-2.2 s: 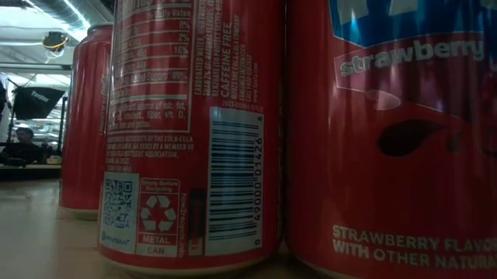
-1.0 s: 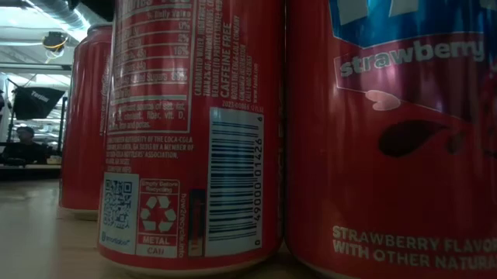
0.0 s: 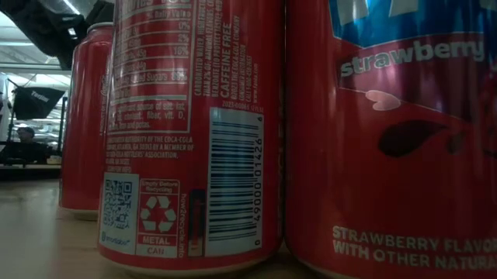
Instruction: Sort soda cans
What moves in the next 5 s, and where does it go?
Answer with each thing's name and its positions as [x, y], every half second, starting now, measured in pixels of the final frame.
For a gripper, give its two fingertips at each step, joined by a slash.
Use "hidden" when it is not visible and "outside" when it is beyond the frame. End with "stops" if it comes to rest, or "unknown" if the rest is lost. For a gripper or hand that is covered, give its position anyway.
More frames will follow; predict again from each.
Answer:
black robot gripper: [116, 78]/[148, 70] [113, 97]/[144, 90] [113, 101]/[144, 93] [113, 98]/[146, 90] [115, 85]/[150, 77] [116, 75]/[151, 67] [121, 64]/[154, 57] [129, 44]/[160, 36] outside outside outside

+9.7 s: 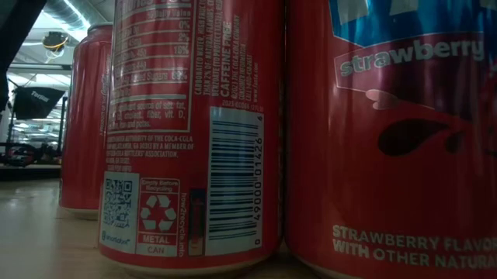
black robot gripper: outside outside outside outside outside outside outside outside [124, 66]/[155, 58] [120, 78]/[151, 70] [115, 90]/[146, 82]

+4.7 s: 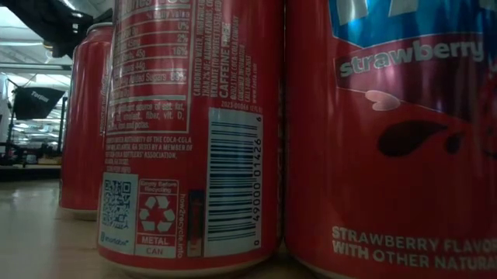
black robot gripper: [116, 85]/[148, 78] [114, 94]/[145, 86] [113, 95]/[146, 87] outside outside outside outside outside outside outside outside

